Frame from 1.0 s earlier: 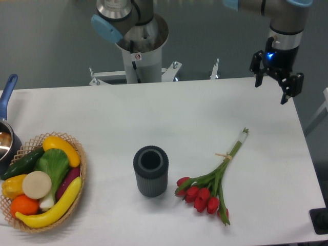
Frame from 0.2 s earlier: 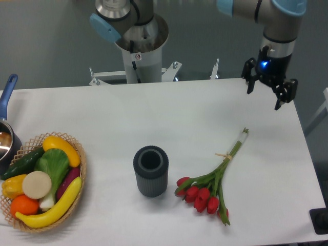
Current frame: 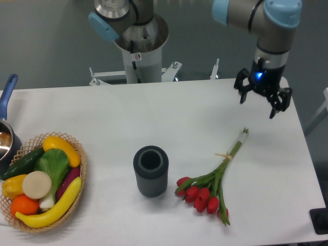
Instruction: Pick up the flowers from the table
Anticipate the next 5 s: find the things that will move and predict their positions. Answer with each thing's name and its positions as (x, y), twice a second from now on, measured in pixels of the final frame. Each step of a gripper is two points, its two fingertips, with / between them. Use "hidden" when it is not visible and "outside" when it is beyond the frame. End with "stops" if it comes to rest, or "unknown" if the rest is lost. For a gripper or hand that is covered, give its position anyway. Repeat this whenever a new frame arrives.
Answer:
bouquet of red tulips: (212, 181) (212, 181) (212, 181) (212, 181) (212, 181) (212, 181) (212, 181) (212, 182) (218, 182) (227, 173) (227, 151)
gripper: (272, 115)/(244, 102) (244, 140)/(219, 127) (239, 156)/(214, 143) (234, 168)/(211, 153) (233, 176)/(210, 161) (232, 180)/(209, 165) (227, 178)/(212, 168) (223, 176)/(215, 170) (227, 174)/(220, 170) (244, 165)/(236, 162) (237, 155)/(227, 151)

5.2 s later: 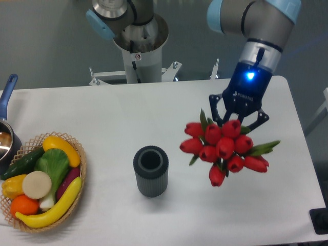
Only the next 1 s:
bouquet of red tulips: (227, 144) (229, 122) (228, 121)
gripper: (228, 146)/(217, 142) (223, 133)/(213, 128) (221, 133)/(211, 128)

